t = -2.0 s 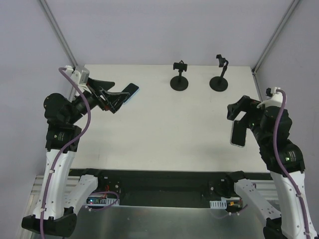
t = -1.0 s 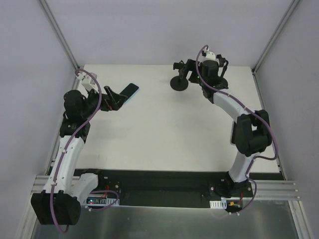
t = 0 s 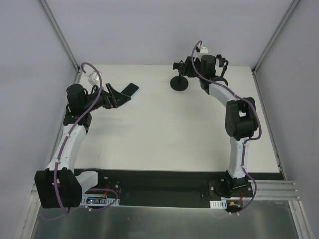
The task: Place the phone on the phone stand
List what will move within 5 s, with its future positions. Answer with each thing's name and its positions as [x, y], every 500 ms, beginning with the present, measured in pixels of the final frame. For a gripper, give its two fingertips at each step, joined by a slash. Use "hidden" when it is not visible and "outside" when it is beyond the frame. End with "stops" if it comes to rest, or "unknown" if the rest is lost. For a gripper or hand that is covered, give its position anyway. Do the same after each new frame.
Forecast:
black phone stand: [179, 77] [179, 78] [178, 92] [168, 108] stops
robot's left gripper: [122, 97]/[130, 96] [124, 98]/[131, 97] [125, 98]/[131, 97] [124, 103]/[132, 100] [120, 107]/[130, 104] [116, 96]/[129, 93] [115, 93]/[127, 87] [120, 97]/[133, 93] [121, 97]/[136, 97] [122, 98]/[137, 99] [121, 99]/[136, 100]
robot's right gripper: [179, 68]/[185, 68] [182, 71]/[186, 70] [180, 86]/[184, 85] [170, 103]/[174, 102] [167, 108]/[181, 102] [183, 103]/[198, 97] [195, 99]/[210, 96] [196, 99]/[210, 96] stops

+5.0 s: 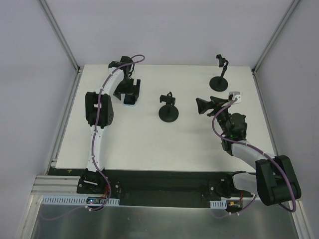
phone in light blue case: [131, 95] [131, 95] [131, 95] [130, 97] [132, 102] [135, 107] [135, 107] [134, 107] [134, 107] [134, 107] [136, 107]
robot's left gripper: [121, 99]/[136, 100] [125, 93]/[139, 95] [128, 99]/[142, 99] [134, 105]/[147, 106] [142, 110]/[153, 111] [133, 101]/[149, 99] [126, 105]/[141, 97] [128, 108]/[142, 100] [132, 111]/[144, 102] [129, 116]/[142, 107] [135, 116]/[145, 107]

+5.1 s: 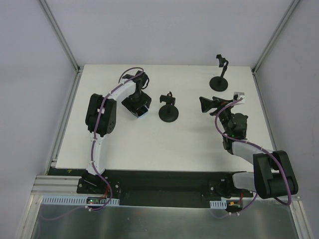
robot's left gripper: [137, 116]/[147, 108] [137, 117]/[147, 107] [138, 117]/[146, 107] [142, 112]/[150, 103] [140, 116]/[149, 104] [140, 115]/[147, 102] [145, 108]/[150, 97] [127, 96]/[139, 88] [120, 99]/[136, 93] [101, 115]/[118, 107] [109, 113]/[122, 102]
robot's right gripper: [201, 96]/[213, 96] [202, 96]/[214, 96] [203, 96]/[215, 96] [204, 96]/[216, 96] [204, 96]/[216, 97] [204, 96]/[216, 97] [204, 96]/[216, 97] [204, 97]/[215, 98] [186, 94]/[199, 93] [146, 95]/[158, 88] [136, 100]/[149, 92]

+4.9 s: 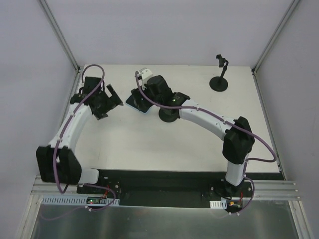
phone in light blue case: [139, 104] [139, 104] [140, 106] [141, 108] [149, 122] [150, 122] [150, 122] [146, 124] [133, 128] stops
robot's left gripper: [107, 114]/[122, 104] [116, 98]/[127, 91] [128, 93]/[135, 89] [136, 97]/[141, 93] [140, 111]/[147, 108] [141, 114]/[148, 110] [154, 109]/[156, 106] [154, 121]/[157, 118] [139, 127]/[155, 123] [124, 128]/[139, 135] [121, 128]/[135, 135]
robot's right gripper: [136, 102]/[148, 94] [158, 98]/[171, 90] [180, 98]/[194, 92] [184, 100]/[198, 95] [186, 101]/[201, 95] [188, 101]/[203, 95] stops

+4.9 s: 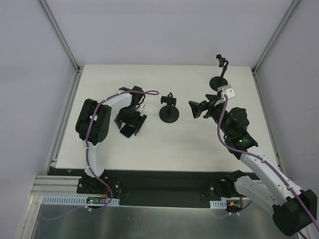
phone in light blue case: [131, 127] [132, 127] [132, 128] [130, 132] [133, 131] [134, 133] [136, 136] [156, 147] [161, 154] stops
robot's left gripper: [121, 128]/[135, 135] [126, 130]/[134, 134] [125, 131]/[136, 135] [122, 136]/[134, 137] [125, 137]/[137, 138] [126, 139]/[137, 141] [129, 141]/[139, 142] [140, 135]/[147, 139] [157, 150]/[158, 154] [160, 153]/[160, 154] [159, 150]/[159, 152]
robot's right gripper: [190, 101]/[206, 95] [188, 102]/[203, 95] [179, 99]/[195, 93] [174, 124]/[188, 122] [146, 129]/[159, 133] [135, 126]/[142, 130] [137, 130]/[138, 130] [155, 143]/[156, 142] [159, 152]/[159, 151] [161, 160]/[160, 151] [158, 159]/[158, 158]

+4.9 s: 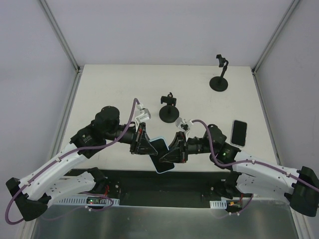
phone in light blue case: [161, 155] [159, 157] [161, 156] [161, 155] [150, 143] [142, 133] [140, 131] [142, 132] [146, 128] [151, 124] [157, 121]
robot's left gripper: [158, 151]/[159, 152] [162, 144]/[162, 147] [164, 145]/[164, 148] [165, 147]/[165, 148] [156, 135]/[157, 136] [143, 124]/[144, 125] [140, 122]/[141, 123] [144, 124]/[145, 125] [148, 120]/[149, 121] [152, 116]/[153, 117] [159, 113]/[160, 114]
robot's right gripper: [158, 159]/[158, 158] [158, 160]/[158, 159] [159, 158]/[159, 157] [159, 158]/[159, 157] [166, 142]/[175, 133] [180, 103]/[194, 103] [171, 101]/[179, 101] [172, 101]/[178, 100] [173, 100]/[177, 100] [176, 100]/[177, 100] [173, 102]/[173, 101]

